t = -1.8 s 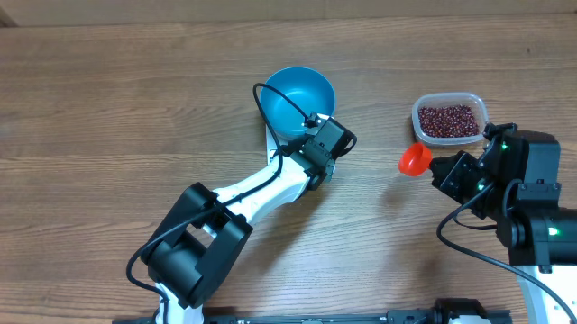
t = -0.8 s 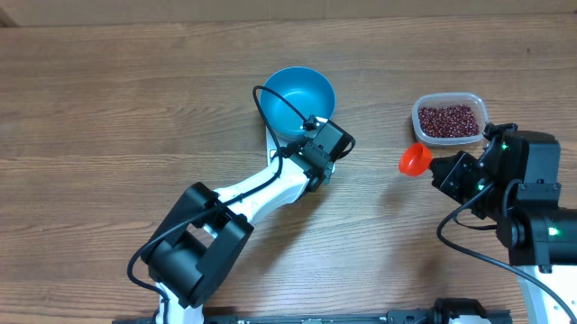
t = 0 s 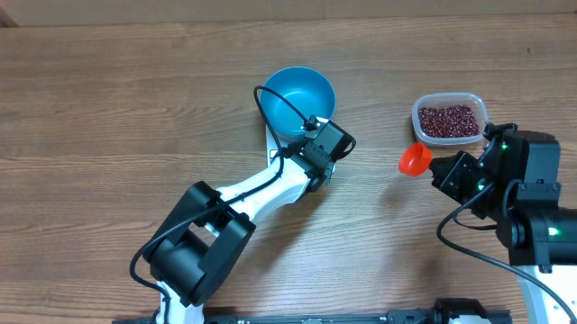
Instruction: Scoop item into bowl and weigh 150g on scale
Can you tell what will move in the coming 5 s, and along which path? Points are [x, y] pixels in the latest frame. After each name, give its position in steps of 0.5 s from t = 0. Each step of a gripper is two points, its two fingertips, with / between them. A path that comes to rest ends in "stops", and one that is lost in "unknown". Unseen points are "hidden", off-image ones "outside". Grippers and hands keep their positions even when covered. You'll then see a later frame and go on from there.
robot's left gripper: [307, 157]/[308, 158] [308, 157]/[308, 157] [308, 157]/[308, 157] [308, 162]/[308, 162] [306, 161]/[306, 161] [291, 171]/[291, 171] [266, 160]/[306, 171] [256, 155]/[303, 174] [243, 169]/[290, 190] [246, 170]/[291, 191] [253, 172]/[297, 192]

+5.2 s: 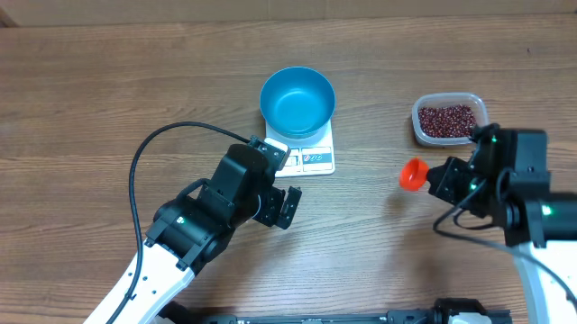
orange measuring scoop: [417, 175] [451, 123] [488, 127] [488, 106] [467, 98] [462, 115] [463, 120] [452, 121] stops
robot's left gripper: [254, 172]/[298, 193] [256, 170]/[300, 191] [254, 169]/[298, 189] [250, 162]/[294, 183] stops
robot's right gripper: [431, 177]/[431, 177] [465, 123]/[465, 123] [499, 121]/[499, 121] [498, 104]/[498, 104] [475, 97]/[475, 97] [469, 109]/[469, 109] [470, 112]/[470, 112] [455, 117]/[456, 117] [450, 119]/[450, 119] [456, 118]/[456, 118] [456, 116]/[456, 116]

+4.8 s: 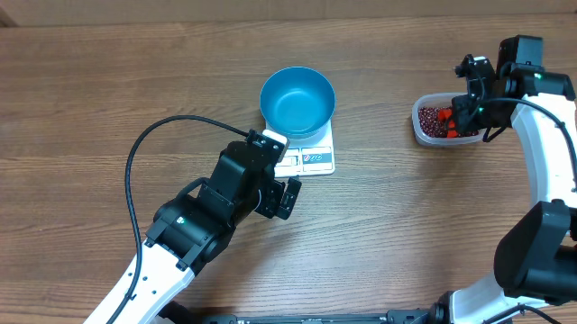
orange measuring scoop: [449, 122] [452, 119] [452, 119] [445, 120] [442, 120] [446, 124] [444, 123] [442, 123] [447, 122] [456, 120] [459, 114]
robot's right gripper: [456, 118]/[456, 118] [462, 113]/[462, 113] [463, 113]/[463, 113] [450, 121]/[450, 121] [445, 122]/[445, 122] [455, 123]/[455, 123] [453, 122]/[453, 122] [451, 123]/[451, 123] [464, 124]/[464, 124] [481, 122]/[481, 122] [490, 118]/[490, 118]

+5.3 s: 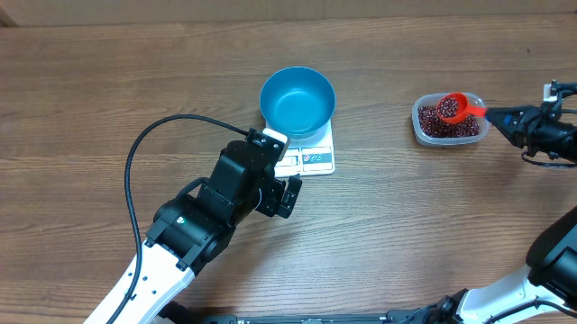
orange measuring scoop: [458, 109] [430, 103] [383, 98] [328, 92] [311, 99] [312, 85] [312, 83] [314, 67] [314, 73] [332, 72] [398, 69]
robot's right gripper: [487, 114]/[487, 114] [469, 108]/[469, 108] [401, 98]/[401, 98] [353, 90]/[353, 90] [333, 97]/[333, 97] [334, 86]/[334, 86] [334, 85]/[334, 85] [339, 73]/[339, 73] [340, 82]/[340, 82] [342, 82]/[342, 82] [440, 77]/[440, 77]

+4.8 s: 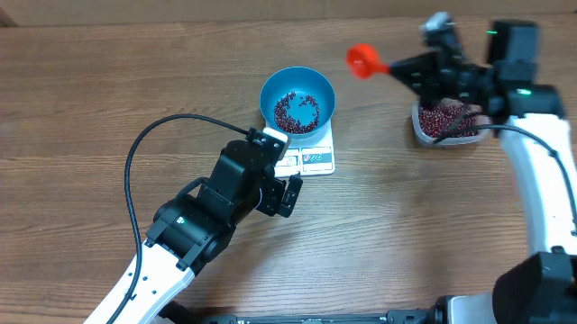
orange measuring scoop: [368, 62] [459, 84] [472, 95] [459, 108] [453, 117] [446, 119] stops
robot's right gripper: [404, 69]/[404, 69] [470, 91]/[470, 91] [478, 105]/[478, 105] [465, 114]/[465, 114] [458, 122]/[458, 122] [447, 126]/[447, 126] [452, 123]/[452, 123] [453, 120]/[453, 120] [450, 120]/[450, 120] [457, 122]/[457, 122] [464, 125]/[464, 126]

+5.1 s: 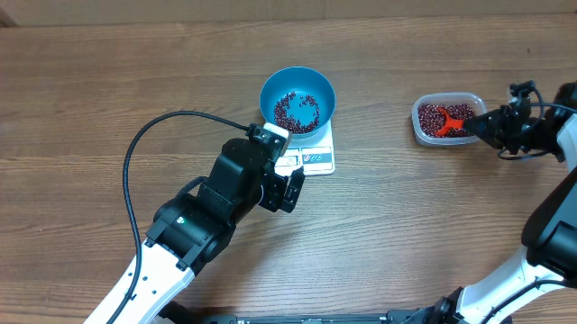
orange measuring scoop: [445, 121] [454, 121] [453, 114] [420, 108] [387, 102] [359, 96] [339, 92] [319, 87] [308, 84] [309, 81] [312, 69]
robot's right gripper: [466, 126]/[466, 126] [481, 125]/[481, 125] [480, 120]/[480, 120] [479, 112]/[479, 112] [433, 103]/[433, 103] [376, 97]/[376, 97] [341, 95]/[341, 95] [334, 96]/[334, 96] [334, 89]/[334, 89] stops

